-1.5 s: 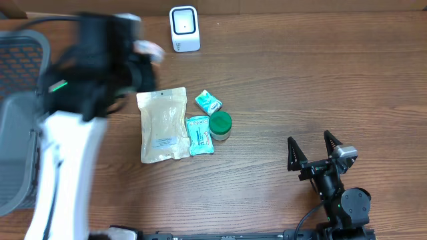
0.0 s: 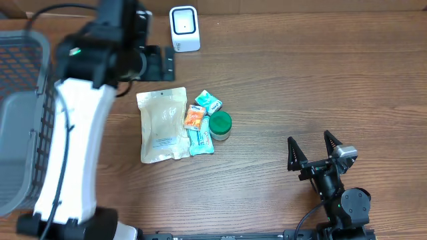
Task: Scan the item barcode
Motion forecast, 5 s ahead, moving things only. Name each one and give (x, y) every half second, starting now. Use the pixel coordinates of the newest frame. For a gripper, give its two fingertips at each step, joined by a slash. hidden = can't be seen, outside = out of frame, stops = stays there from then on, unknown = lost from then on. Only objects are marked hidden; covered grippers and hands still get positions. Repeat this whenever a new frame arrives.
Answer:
robot's left gripper: (132, 66)/(172, 65) (106, 103)/(150, 100) (25, 105)/(71, 87) (42, 107)/(81, 89) (53, 89)/(92, 79) (55, 81)/(94, 74) stops
robot's right gripper: (291, 139)/(323, 132) (291, 139)/(323, 132) (291, 139)/(323, 132) (292, 139)/(324, 132) (283, 145)/(313, 135) (283, 115)/(315, 108) (242, 92)/(272, 86) (217, 98)/(245, 89) (204, 126)/(230, 113) (208, 123)/(232, 118) (212, 123)/(230, 122)

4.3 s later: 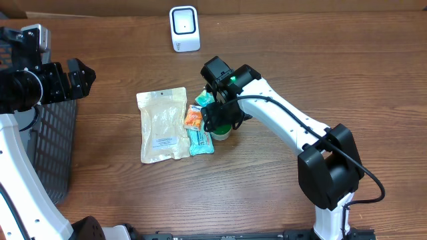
jar with green lid: (220, 125) (220, 125) (225, 127) (230, 127) (230, 127) (229, 128) (228, 129) (228, 130) (229, 130) (230, 131) (238, 129)
robot's right gripper: (210, 127)/(234, 119) (210, 123)/(232, 122) (215, 125)/(231, 122) (225, 130)/(234, 117) (229, 131)/(232, 114) (219, 124)/(242, 108) (218, 114)/(248, 112) (223, 102)/(253, 110) (217, 118)/(241, 126) (223, 125)/(241, 129) (231, 133)/(239, 117)

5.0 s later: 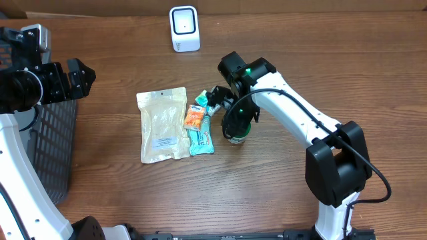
robot's right gripper: (231, 133)/(239, 117) (232, 134)/(248, 109) (222, 118)/(252, 111) (227, 93)/(263, 91) (230, 96)/(266, 94) (246, 91)/(283, 90) (246, 96)/(282, 95) (245, 96)/(280, 96) (244, 95)/(276, 97) (227, 116)/(256, 111) (233, 128)/(250, 124)

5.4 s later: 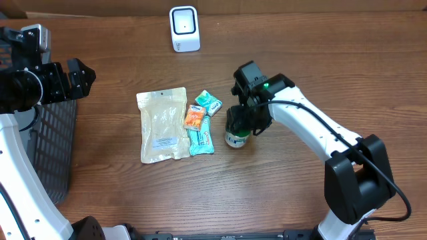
jar with green lid: (238, 133) (233, 122) (223, 101) (212, 79) (199, 71) (196, 38) (192, 19) (188, 9) (189, 10) (190, 5) (234, 43)
robot's right gripper: (230, 129)/(247, 126) (226, 114)/(244, 111) (226, 115)/(244, 111) (212, 80)/(230, 75) (198, 75)/(207, 66) (198, 39)/(210, 34) (185, 15)/(203, 5) (185, 23)/(197, 10) (188, 19)/(198, 6) (188, 22)/(199, 8) (230, 33)/(250, 23)

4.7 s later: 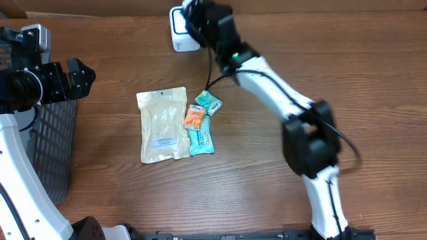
jar with green lid: (191, 4) (262, 69) (309, 104) (321, 102) (321, 104) stops
small teal tissue pack: (208, 102) (208, 102) (208, 102) (208, 102) (208, 102) (208, 102) (208, 102) (208, 102) (208, 102) (217, 106) (228, 112)
robot's right gripper: (192, 17)/(206, 3) (261, 71)/(280, 65) (302, 96)/(321, 98) (316, 95)/(334, 99) (316, 97)/(334, 101) (313, 100)/(336, 106) (304, 71)/(336, 79) (224, 86)/(243, 87) (218, 93)/(230, 95) (217, 100)/(222, 101) (224, 110)/(224, 110)

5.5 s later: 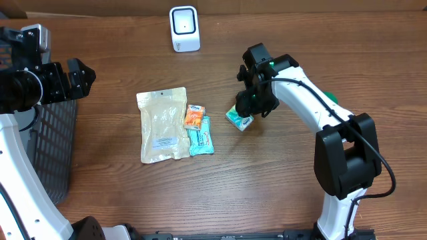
small teal tissue pack: (240, 117) (239, 112) (239, 107) (239, 102) (239, 102) (238, 101) (238, 101) (238, 98) (239, 93) (230, 61) hidden
robot's right gripper: (240, 114)/(255, 110) (229, 133)/(229, 133) (244, 124)/(244, 124) (245, 93)/(248, 93) (243, 102)/(249, 104) (241, 108)/(245, 111) (241, 111)/(241, 111) (246, 105)/(247, 105) (248, 102)/(248, 102) (238, 68)/(238, 68) (213, 12)/(213, 12)

